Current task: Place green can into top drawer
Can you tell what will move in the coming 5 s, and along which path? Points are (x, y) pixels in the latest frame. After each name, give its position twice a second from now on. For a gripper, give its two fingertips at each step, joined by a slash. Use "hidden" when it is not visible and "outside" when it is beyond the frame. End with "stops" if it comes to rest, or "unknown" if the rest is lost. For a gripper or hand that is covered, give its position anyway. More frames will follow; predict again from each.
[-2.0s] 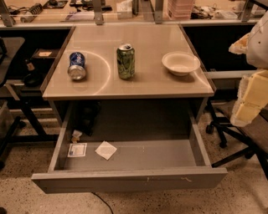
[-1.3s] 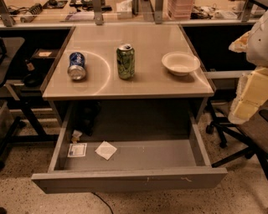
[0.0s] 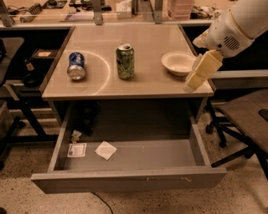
gripper with yellow padded fingers: (188, 90)/(194, 43) (185, 89)/(193, 43) (176, 84)/(187, 42) (164, 78)/(178, 41) (158, 74)/(171, 41) (155, 75)/(168, 42) (145, 73)/(160, 41) (138, 71)/(153, 41) (130, 69)/(146, 42) (125, 68)/(139, 43) (122, 68)/(136, 43)

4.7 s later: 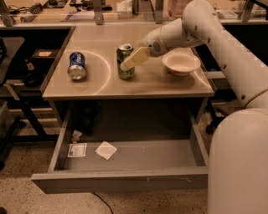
green can: (126, 61) (126, 61) (126, 61) (126, 61) (126, 61) (126, 62) (126, 62) (126, 62) (125, 61) (129, 60) (134, 62)
gripper with yellow padded fingers: (123, 67)/(137, 43) (122, 68)/(136, 44) (121, 68)/(134, 44) (120, 69)/(132, 45) (119, 69)/(132, 46) (119, 67)/(129, 49) (119, 65)/(126, 51) (119, 64)/(124, 52) (118, 63)/(124, 51) (121, 62)/(127, 50) (126, 64)/(131, 51)

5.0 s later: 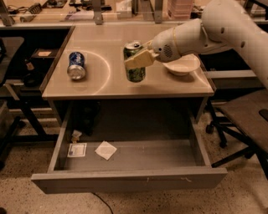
green can: (134, 62) (143, 74) (148, 82) (152, 95) (152, 111) (151, 124) (148, 138) (145, 139) (142, 137) (140, 136) (139, 136)
gripper with yellow padded fingers: (126, 64)/(131, 51) (133, 77)/(139, 62) (138, 86)/(144, 70) (141, 98)/(147, 82) (142, 114)/(147, 98) (140, 127)/(146, 112) (137, 140)/(143, 127) (135, 142)/(140, 129) (133, 140)/(138, 127) (131, 139)/(136, 127) (130, 139)/(135, 127)

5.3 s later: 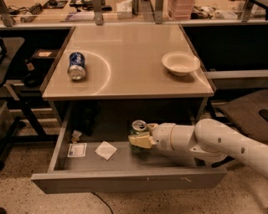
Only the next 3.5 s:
green can: (138, 136) (138, 136) (137, 137) (137, 140) stops
gripper with yellow padded fingers: (129, 140)/(134, 128) (129, 140)/(134, 128) (129, 140)/(134, 128) (129, 144)/(134, 132) (129, 144)/(134, 132) (129, 145)/(134, 132) (129, 146)/(134, 132) (125, 152)/(144, 127)

